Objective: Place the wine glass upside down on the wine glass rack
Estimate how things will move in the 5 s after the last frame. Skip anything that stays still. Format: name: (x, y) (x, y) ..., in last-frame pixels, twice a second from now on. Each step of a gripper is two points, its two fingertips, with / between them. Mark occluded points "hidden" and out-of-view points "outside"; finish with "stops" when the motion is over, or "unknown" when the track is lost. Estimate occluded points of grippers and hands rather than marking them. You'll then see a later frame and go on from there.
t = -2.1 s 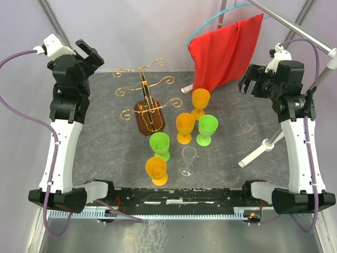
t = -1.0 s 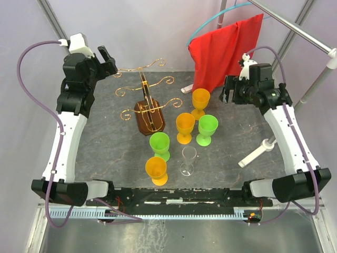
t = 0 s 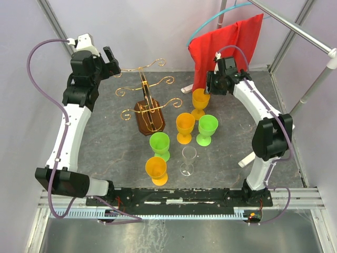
orange plastic wine glass: (200, 103) (204, 100) (190, 72) (166, 45) (145, 47) (131, 61) (127, 67) (127, 68) (126, 68) (126, 65) (115, 60)
robot's left gripper: (97, 67)/(116, 62) (97, 62)/(116, 56) (107, 53)/(121, 38) (124, 64)/(127, 45) (123, 65)/(118, 46) (123, 66)/(118, 50) (121, 66)/(119, 58) (122, 67)/(119, 58) (121, 64)/(119, 58) (119, 57)/(119, 57) (104, 51)/(104, 51)
robot's right gripper: (205, 93)/(214, 93) (213, 96)/(213, 96) (226, 51)/(226, 51) (183, 32)/(183, 32) (157, 38)/(157, 38) (140, 55)/(140, 55) (136, 61)/(136, 61) (137, 62)/(137, 62) (136, 61)/(136, 61) (138, 61)/(139, 60) (139, 72)/(154, 59)

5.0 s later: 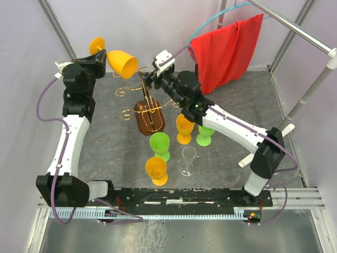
orange plastic wine glass: (116, 60) (97, 64) (93, 78) (98, 88) (111, 94) (117, 98) (123, 94) (124, 88) (121, 89) stops
robot's left gripper: (105, 51)/(105, 51) (86, 50)/(86, 50) (85, 64)/(85, 64) (93, 75)/(93, 75) (109, 81)/(109, 81) (115, 86)/(115, 86) (121, 83)/(121, 83) (123, 76)/(123, 76) (116, 80)/(116, 80) (117, 82)/(118, 83) (118, 84)/(127, 86)
robot's right gripper: (139, 71)/(154, 60) (155, 72)/(173, 59) (168, 77)/(186, 64) (178, 81)/(196, 69) (179, 82)/(197, 70) (178, 84)/(195, 71) (178, 84)/(195, 71) (178, 85)/(195, 72) (177, 86)/(194, 73) (176, 86)/(192, 74) (175, 83)/(192, 72)

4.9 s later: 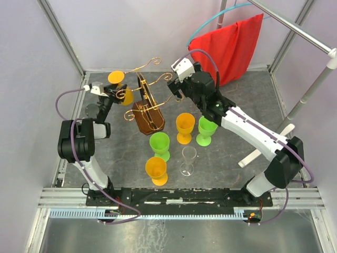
green plastic wine glass: (207, 130) (207, 130) (207, 130) (207, 130) (207, 130) (207, 130) (206, 129) (210, 105) (202, 73) (175, 56) (150, 41)
robot's left gripper: (118, 82)/(126, 84) (113, 90)/(126, 92) (95, 95)/(111, 93) (80, 87)/(96, 80) (83, 62)/(101, 58) (99, 56)/(117, 53) (100, 56)/(118, 53) (102, 52)/(120, 49) (111, 52)/(124, 42) (127, 44)/(132, 30) (141, 45)/(144, 30)
robot's right gripper: (175, 85)/(192, 73) (176, 75)/(194, 65) (184, 69)/(203, 61) (201, 82)/(220, 78) (209, 106)/(225, 100) (213, 125)/(227, 121) (215, 123)/(217, 122) (218, 110)/(218, 110) (219, 63)/(219, 63) (186, 35)/(186, 35) (164, 39)/(164, 39)

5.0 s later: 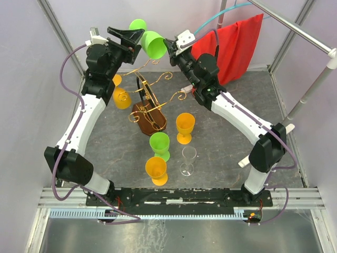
green plastic wine glass: (150, 41) (148, 45) (144, 50) (136, 49) (127, 49) (116, 65) (108, 95) (113, 111) (125, 118) (130, 111) (131, 106)
robot's left gripper: (141, 45)/(143, 30) (141, 45)/(143, 30) (141, 42)/(142, 34) (139, 36)/(139, 35) (126, 32)/(127, 31) (104, 46)/(105, 46) (100, 80)/(102, 80) (115, 103)/(117, 103) (122, 108)/(123, 108) (125, 103)/(126, 104) (127, 97)/(129, 98)
robot's right gripper: (164, 40)/(164, 40) (163, 45)/(163, 45) (161, 48)/(161, 48) (161, 49)/(162, 48) (160, 64)/(175, 51) (175, 72)/(193, 60) (183, 61)/(203, 52) (190, 63)/(209, 55) (192, 67)/(211, 59) stops

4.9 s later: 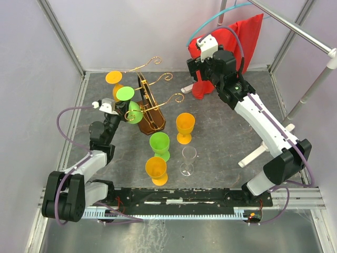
green plastic wine glass: (131, 106) (130, 106) (126, 111) (127, 108) stops
robot's left gripper: (127, 98)/(128, 98) (125, 96)/(126, 96) (120, 99)/(121, 99) (123, 101)/(132, 103) (116, 104)/(129, 107) (100, 106)/(119, 105) (106, 75)/(126, 77) (134, 77)/(153, 80) (138, 82)/(157, 79) (140, 89)/(159, 86) (145, 89)/(163, 85)
robot's right gripper: (192, 69)/(211, 60) (192, 69)/(211, 60) (192, 69)/(211, 60) (191, 69)/(210, 60) (186, 64)/(205, 55) (171, 62)/(189, 55) (171, 73)/(188, 66) (189, 67)/(209, 63) (193, 70)/(213, 65) (194, 70)/(214, 66) (195, 71)/(215, 67)

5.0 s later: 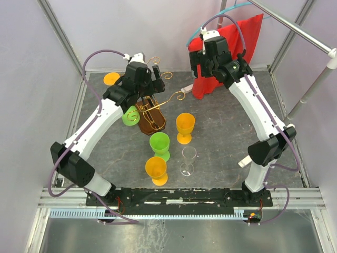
orange plastic wine glass: (117, 90) (116, 80) (116, 74) stops
green plastic wine glass: (128, 108) (122, 99) (119, 93) stops
orange plastic wine glass: (185, 128) (185, 128) (185, 128) (185, 128) (185, 128) (185, 128) (185, 128) (190, 114) (196, 97) (202, 80) (188, 40)
gold rack with wooden base: (147, 98) (144, 93) (142, 90) stops
robot's left gripper: (145, 89)/(163, 84) (132, 87)/(149, 80) (132, 83)/(149, 76) (134, 81)/(151, 75) (123, 71)/(141, 66) (127, 60)/(146, 58) (127, 58)/(142, 53) (126, 57)/(141, 51) (122, 59)/(137, 51) (121, 49)/(132, 35) (132, 47)/(136, 30)
robot's right gripper: (195, 71)/(215, 67) (197, 70)/(217, 66) (197, 70)/(217, 66) (196, 71)/(216, 67) (195, 78)/(213, 74) (192, 110)/(207, 106) (191, 114)/(203, 111) (192, 119)/(198, 117) (198, 113)/(198, 113) (212, 73)/(212, 73) (202, 36)/(202, 36)

